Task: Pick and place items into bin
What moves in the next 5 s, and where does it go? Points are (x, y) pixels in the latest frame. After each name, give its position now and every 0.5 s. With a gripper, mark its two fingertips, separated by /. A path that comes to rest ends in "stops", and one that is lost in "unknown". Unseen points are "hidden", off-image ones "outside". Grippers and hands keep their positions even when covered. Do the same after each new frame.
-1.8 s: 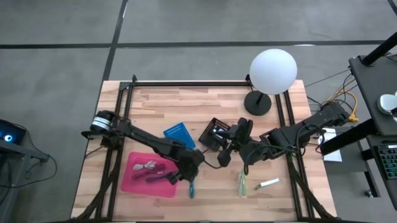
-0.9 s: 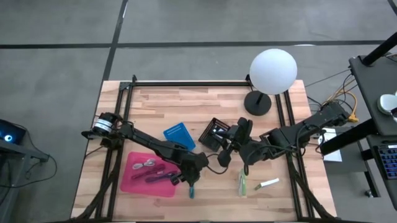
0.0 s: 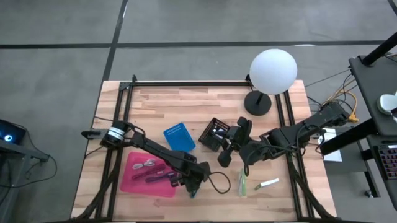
teal coiled cable: (193, 185) (198, 182) (198, 167) (167, 166) (153, 167) (151, 169) stops
robot's left gripper: (196, 181)/(190, 183) (198, 179)/(197, 180) (203, 169)/(203, 169) (166, 161)/(166, 161) (149, 160)/(150, 163) (163, 163)/(162, 170) stops
robot's right gripper: (213, 136)/(215, 133) (213, 136)/(215, 133) (214, 135)/(215, 133) (215, 135)/(217, 133) (216, 135)/(218, 133) (214, 145)/(217, 142) (231, 171)/(238, 170) (237, 176)/(244, 174) (241, 174)/(248, 172) (241, 173)/(248, 171) (239, 175)/(242, 174)

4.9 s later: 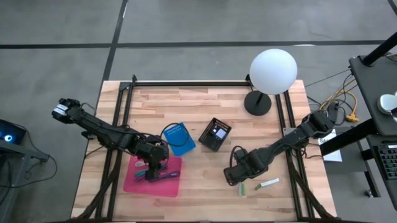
white and green box: (243, 183) (229, 172) (215, 160) (203, 151) (200, 156) (199, 157) (189, 153) (180, 144) (176, 137) (179, 141) (180, 141)
robot's left gripper: (164, 161)/(164, 168) (167, 161)/(166, 168) (179, 150)/(177, 158) (188, 148)/(185, 155) (193, 152)/(190, 160) (194, 155)/(193, 157) (188, 153)/(187, 154) (173, 139)/(173, 140) (173, 135)/(173, 136) (178, 134)/(176, 136) (182, 126)/(178, 135)
robot's right gripper: (240, 175)/(244, 173) (236, 175)/(236, 175) (217, 148)/(218, 147) (208, 152)/(208, 152) (206, 155)/(206, 155) (205, 157)/(205, 157) (205, 162)/(207, 158) (207, 164)/(208, 160) stops

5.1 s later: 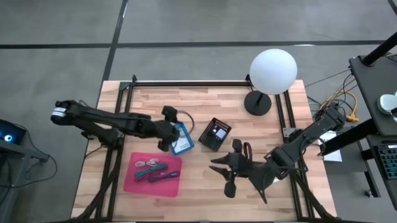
white and green box: (267, 184) (267, 184) hidden hidden hidden (225, 148) (218, 152) (216, 153) (216, 154) (205, 152) (184, 143)
robot's left gripper: (182, 123)/(180, 133) (179, 115)/(180, 127) (180, 117)/(181, 129) (182, 117)/(182, 129) (182, 117)/(183, 129) (190, 131)/(188, 143) (203, 142)/(200, 154) (214, 145)/(211, 157) (213, 150)/(212, 154) (203, 149)/(203, 150) (184, 135)/(183, 136)
robot's right gripper: (210, 165)/(210, 162) (255, 189)/(255, 180) (268, 189)/(265, 180) (266, 188)/(264, 179) (267, 186)/(267, 186) (238, 151)/(238, 151) (226, 152)/(226, 152) (225, 155)/(225, 155) (225, 155)/(225, 155) (224, 161)/(225, 157) (226, 166)/(228, 160)

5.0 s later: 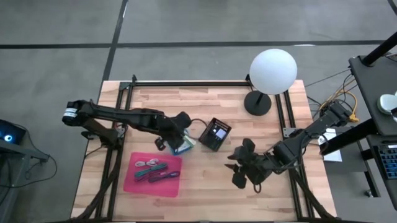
robot's left gripper: (184, 135)/(183, 136) (178, 134)/(177, 134) (181, 132)/(177, 135) (180, 129)/(176, 135) (192, 130)/(192, 132) (162, 119)/(162, 119) (151, 117)/(151, 117) (151, 117)/(151, 117) (151, 118)/(151, 118) (154, 121)/(154, 121) (158, 128)/(158, 128)
robot's right gripper: (226, 166)/(228, 160) (227, 165)/(229, 160) (229, 167)/(230, 162) (228, 166)/(230, 162) (226, 158)/(228, 155) (226, 158)/(228, 154) (218, 158)/(220, 154) (207, 147)/(207, 147) (242, 130)/(242, 130) (252, 130)/(252, 130) (252, 130)/(252, 130)

